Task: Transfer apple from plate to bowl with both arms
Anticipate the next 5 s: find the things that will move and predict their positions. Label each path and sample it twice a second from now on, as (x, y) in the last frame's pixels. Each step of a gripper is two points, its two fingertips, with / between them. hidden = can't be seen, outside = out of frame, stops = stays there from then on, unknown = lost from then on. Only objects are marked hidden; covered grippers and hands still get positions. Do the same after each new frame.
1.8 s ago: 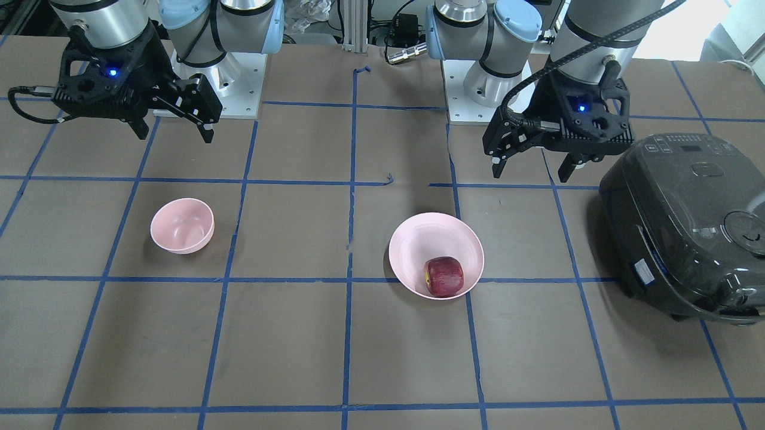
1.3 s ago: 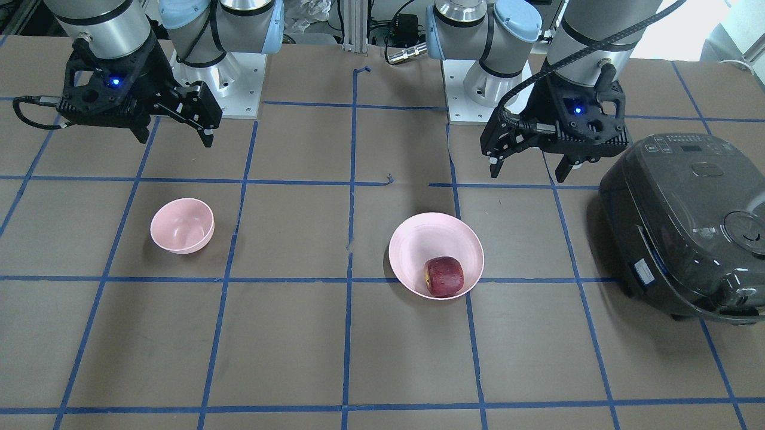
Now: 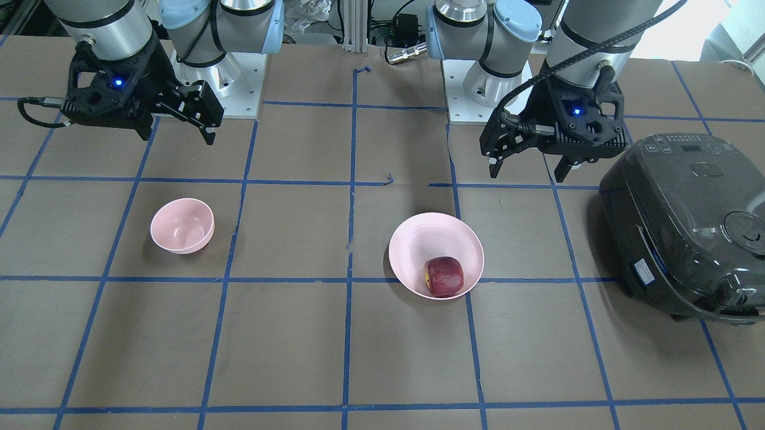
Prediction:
small pink bowl: (182, 226) (182, 226) (182, 226) (182, 226) (182, 226) (182, 226) (182, 226) (182, 226) (189, 221) (209, 220) (247, 227)
robot's left gripper: (554, 179)/(494, 175) (557, 174)/(497, 171) (560, 169)/(500, 167) (567, 166)/(506, 164) (553, 199)/(497, 202) (504, 243)/(453, 245) (479, 277)/(433, 278) (473, 283)/(429, 285) (460, 280)/(420, 282) (456, 282)/(424, 283) (469, 279)/(435, 281)
robot's right gripper: (210, 141)/(152, 137) (210, 142)/(151, 138) (209, 144)/(151, 141) (183, 173)/(122, 171) (140, 215)/(88, 212) (161, 215)/(117, 219) (174, 224)/(132, 230) (171, 228)/(145, 231) (165, 223)/(163, 223) (195, 218)/(193, 218) (246, 225)/(244, 225)

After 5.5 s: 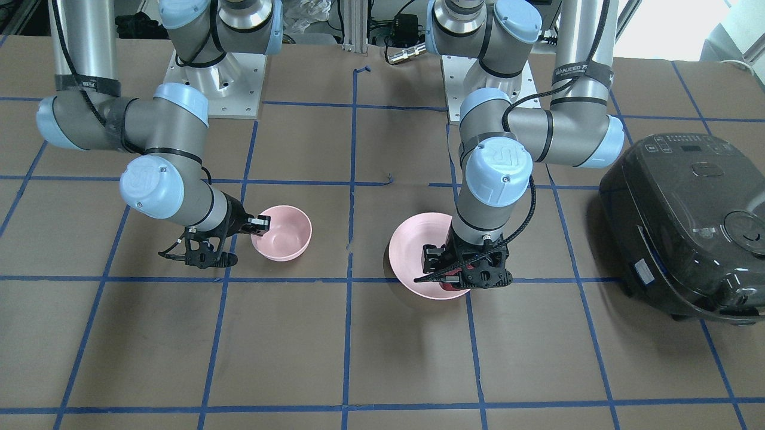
red apple: (452, 272) (413, 255) (374, 238) (338, 225) (315, 225) (293, 225) (273, 225) (278, 228) stops
robot's left gripper: (472, 276)/(438, 278) (464, 268)/(429, 271) (412, 250)/(378, 254) (346, 224)/(312, 227) (308, 221)/(273, 223) (290, 228)/(256, 230) (290, 232)/(255, 232) (298, 235)/(264, 235) (302, 234)/(262, 235) (309, 236)/(264, 236) (370, 237)/(321, 237)
robot's right gripper: (260, 230)/(258, 230) (266, 232)/(234, 228) (226, 227)/(180, 221) (167, 218)/(115, 211) (138, 220)/(86, 209) (133, 221)/(81, 209) (130, 223)/(79, 212) (128, 225)/(76, 214) (127, 225)/(75, 213) (126, 224)/(73, 212) (120, 212)/(64, 198)

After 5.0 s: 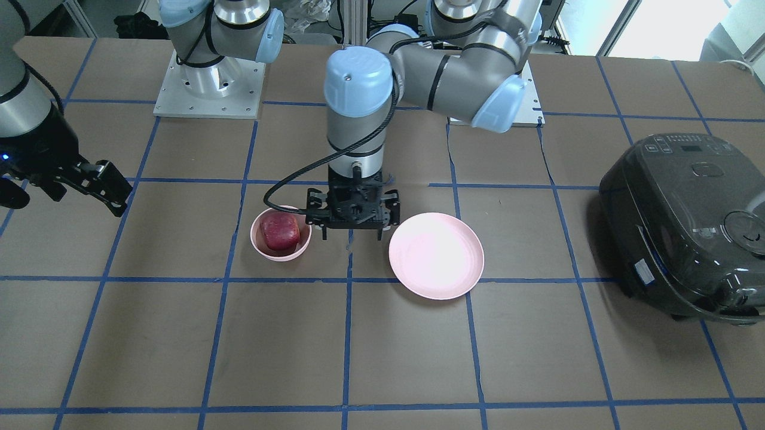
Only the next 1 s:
robot's left gripper: (376, 237)/(327, 237) (492, 205)/(437, 203) (555, 164)/(496, 161)
robot's right gripper: (122, 210)/(66, 196) (178, 168)/(119, 158) (204, 142)/(144, 136)

